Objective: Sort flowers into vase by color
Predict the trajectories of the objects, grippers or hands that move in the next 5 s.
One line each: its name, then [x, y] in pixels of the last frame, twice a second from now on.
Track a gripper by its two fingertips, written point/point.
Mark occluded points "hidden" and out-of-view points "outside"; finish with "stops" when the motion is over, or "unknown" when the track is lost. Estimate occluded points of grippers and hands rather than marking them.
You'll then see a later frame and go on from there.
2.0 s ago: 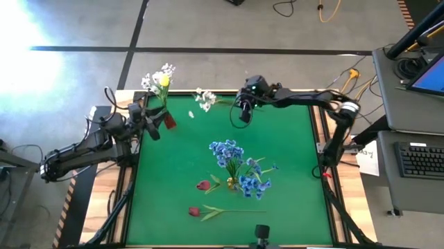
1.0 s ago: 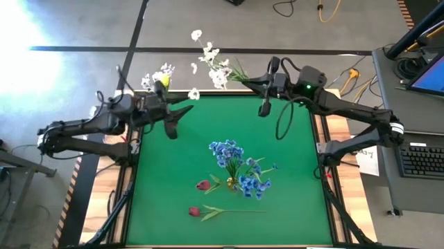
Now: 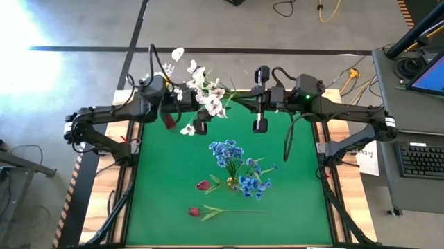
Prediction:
white flower sprig: [207, 93] [204, 94] [200, 94] [183, 85] [161, 77] [149, 79] [142, 81] [141, 83] [143, 84] [145, 86] [149, 88]
robot's left gripper: [229, 91]/[229, 106] [227, 89]/[228, 102] [227, 95]/[227, 95] [210, 84]/[210, 84] [170, 80]/[170, 80] [165, 93]/[165, 93] [152, 93]/[152, 93] [153, 91]/[153, 91] [153, 93]/[153, 93] [155, 94]/[155, 94] [158, 98]/[158, 98]
robot's right gripper: [233, 98]/[233, 97] [229, 99]/[229, 99] [227, 101]/[227, 97] [231, 93]/[235, 79] [232, 90]/[237, 76] [232, 92]/[237, 78] stops

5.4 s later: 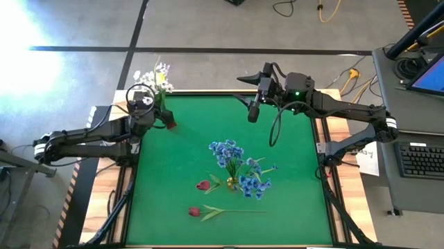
robot's left gripper: [160, 100]/[160, 100] [159, 102]/[163, 103] [157, 107]/[166, 110] [158, 109]/[167, 113] [157, 116]/[165, 120] [154, 122]/[160, 127] [163, 138]/[166, 145] [169, 151]/[167, 160] [162, 174]/[158, 186] [158, 187]/[153, 201] [162, 195]/[157, 209]
robot's right gripper: [232, 94]/[237, 80] [232, 94]/[237, 80] [232, 94]/[237, 80] [232, 94]/[237, 80] [232, 95]/[237, 81] [233, 109]/[236, 94] [247, 142]/[248, 126] [277, 177]/[273, 162] [287, 217]/[284, 202] [276, 248]/[276, 233] outside/[253, 237]

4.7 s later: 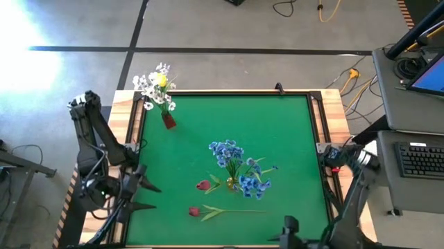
red tulip: [218, 212] [218, 212] [218, 212] [218, 212] [217, 212] [214, 213] [206, 213] [191, 216] [175, 225] [172, 226] [171, 224]
robot's left gripper: [160, 193]/[156, 207] [162, 196]/[158, 210] [162, 196]/[158, 210] [162, 195]/[158, 209] [163, 193]/[159, 207] [163, 193]/[159, 207] [160, 195]/[155, 209] [161, 186]/[156, 201] [160, 199]/[155, 215] [179, 213]/[171, 230] [195, 210]/[190, 224]
robot's right gripper: outside/[269, 241] [242, 242]/[244, 230] [226, 224]/[228, 213] [225, 220]/[227, 209] [223, 215]/[225, 208] [222, 214]/[222, 213] [214, 216]/[214, 216] [202, 217]/[202, 217] [185, 223]/[185, 222] [181, 221]/[181, 220] [180, 216]/[180, 215]

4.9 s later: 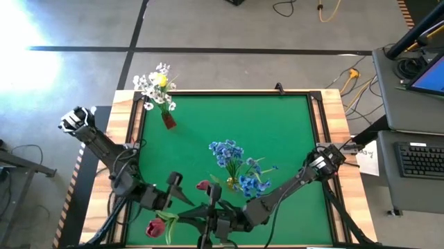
red tulip: [171, 223] [170, 224] [178, 210] [185, 208] [194, 201] [207, 190] [220, 179] [228, 166] stops
robot's left gripper: [193, 208]/[187, 223] [194, 213]/[194, 214] [193, 205]/[193, 205] [194, 200]/[194, 200] [195, 197]/[195, 197] [194, 192]/[193, 199] [183, 184]/[180, 198] [179, 181]/[176, 196] stops
robot's right gripper: [180, 216]/[181, 216] [181, 216]/[181, 216] [188, 207]/[190, 201] [187, 205]/[193, 191] [186, 196]/[187, 191] [188, 193]/[188, 192] [212, 187]/[212, 186] [224, 168]/[224, 168] [226, 168]/[226, 168] [226, 163]/[226, 163] [226, 164]/[226, 164]

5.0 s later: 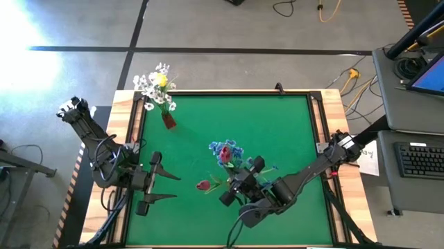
red tulip: [229, 164] [228, 166] [225, 172] [223, 178] [225, 177] [225, 177] [228, 176] [226, 179] [219, 185] stops
robot's left gripper: [180, 181]/[176, 195] [180, 181]/[176, 195] [180, 178]/[177, 192] [180, 178]/[177, 192] [180, 178]/[178, 192] [180, 178]/[178, 192] [178, 174]/[175, 188] [165, 156]/[163, 170] [167, 158]/[165, 173] [159, 145]/[157, 159] [152, 144]/[149, 157]
robot's right gripper: [226, 164]/[226, 164] [225, 167]/[225, 166] [222, 170]/[227, 165] [218, 176]/[225, 167] [219, 171]/[222, 167] [220, 175]/[221, 173] [226, 174]/[231, 165] [228, 175]/[232, 164] [229, 182]/[235, 165] [243, 170]/[246, 152] [262, 166]/[262, 148]

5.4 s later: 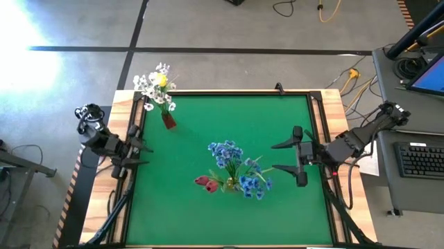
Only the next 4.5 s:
robot's left gripper: [153, 154]/[149, 163] [160, 162]/[160, 163] [168, 150]/[168, 150] [173, 154]/[173, 154] [174, 154]/[174, 154] [175, 153]/[175, 153] [177, 156]/[177, 156] stops
robot's right gripper: [271, 165]/[270, 148] [275, 167]/[273, 151] [272, 156]/[270, 141] [278, 152]/[275, 138] [280, 153]/[279, 141] [283, 153]/[282, 143] stops

